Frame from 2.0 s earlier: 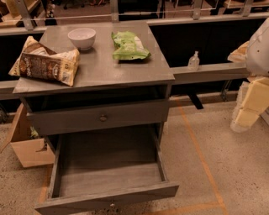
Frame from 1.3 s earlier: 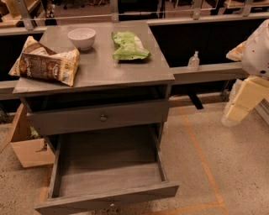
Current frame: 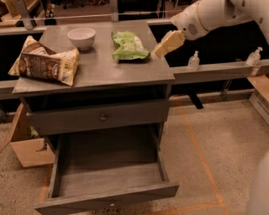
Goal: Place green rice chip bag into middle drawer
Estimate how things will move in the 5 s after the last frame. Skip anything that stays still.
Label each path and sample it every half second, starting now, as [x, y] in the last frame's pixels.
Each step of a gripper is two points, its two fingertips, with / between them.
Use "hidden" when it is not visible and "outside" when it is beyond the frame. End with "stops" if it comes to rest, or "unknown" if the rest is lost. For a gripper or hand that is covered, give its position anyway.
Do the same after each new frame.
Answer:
robot gripper: [154, 55]/[171, 20] [140, 49]/[161, 21] [135, 48]/[157, 22] [132, 52]/[154, 29] [130, 56]/[150, 36] [128, 57]/[148, 38] [125, 56]/[145, 38] [124, 54]/[140, 38] [125, 52]/[136, 39] [131, 50]/[137, 42] [133, 53]/[137, 47]

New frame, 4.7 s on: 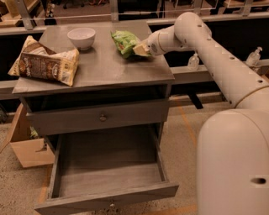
green rice chip bag: [130, 45] [128, 51] [127, 57] [119, 66] [102, 80] [107, 110] [106, 128] [101, 142] [96, 163] [98, 172] [101, 176]
robot gripper: [133, 50]/[137, 43] [133, 54]/[136, 49] [133, 59]/[136, 55] [126, 70]/[129, 65] [113, 84]/[116, 79] [107, 101]/[110, 96] [103, 115]/[105, 110] [98, 131]/[100, 126] [92, 153]/[94, 149] [93, 164]/[95, 159] [97, 168]/[99, 164]

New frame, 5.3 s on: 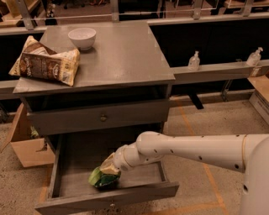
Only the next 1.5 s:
robot gripper: [100, 169]/[102, 165] [100, 169]/[102, 165] [102, 176]/[110, 157] [104, 183]/[117, 149]

